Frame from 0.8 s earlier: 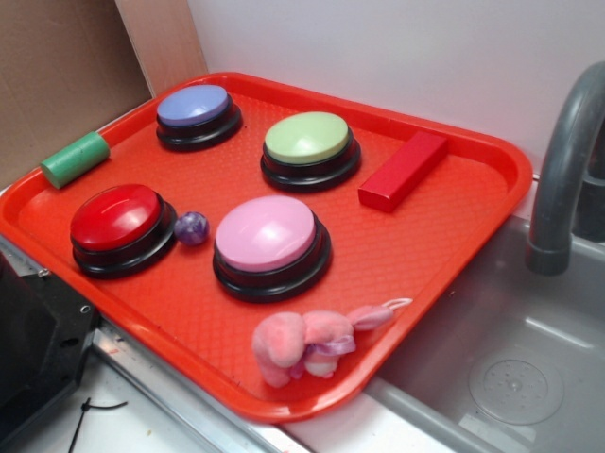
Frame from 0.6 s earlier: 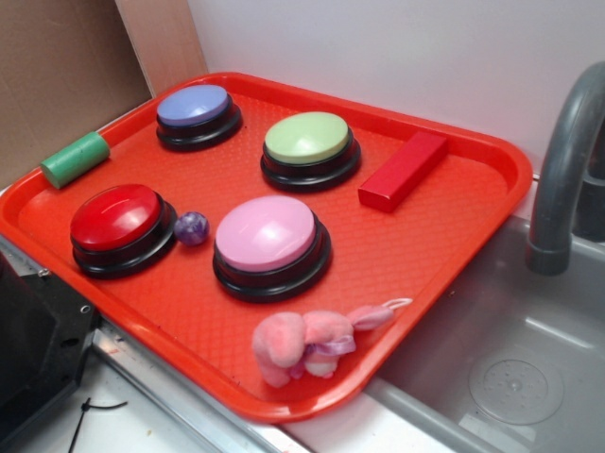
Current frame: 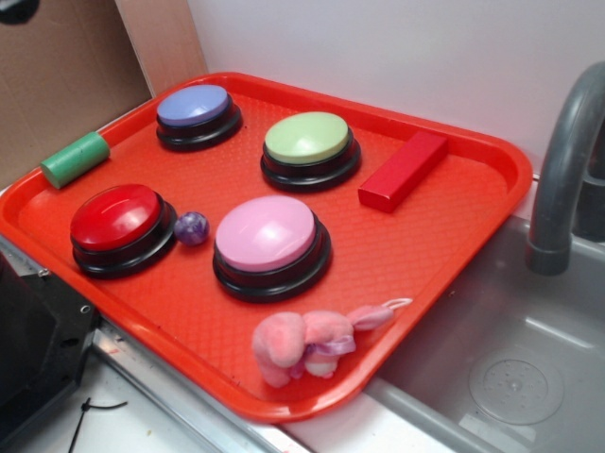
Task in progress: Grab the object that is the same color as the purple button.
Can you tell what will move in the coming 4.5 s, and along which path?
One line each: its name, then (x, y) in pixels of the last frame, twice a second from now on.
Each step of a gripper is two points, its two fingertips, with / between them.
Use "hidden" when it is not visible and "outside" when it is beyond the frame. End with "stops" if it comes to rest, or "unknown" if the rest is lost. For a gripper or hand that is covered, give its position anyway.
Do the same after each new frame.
purple marbled ball: (192, 228) (192, 228) (192, 228) (192, 228) hidden hidden hidden hidden hidden (189, 152)
robot's right gripper: outside/(23, 20) (72, 17)/(59, 67) (157, 85)/(137, 135) (207, 145)/(181, 196) (222, 193)/(196, 244) (224, 217)/(197, 266) (230, 220)/(207, 263) (221, 225)/(206, 252) (213, 206)/(201, 231) (213, 150)/(217, 170)

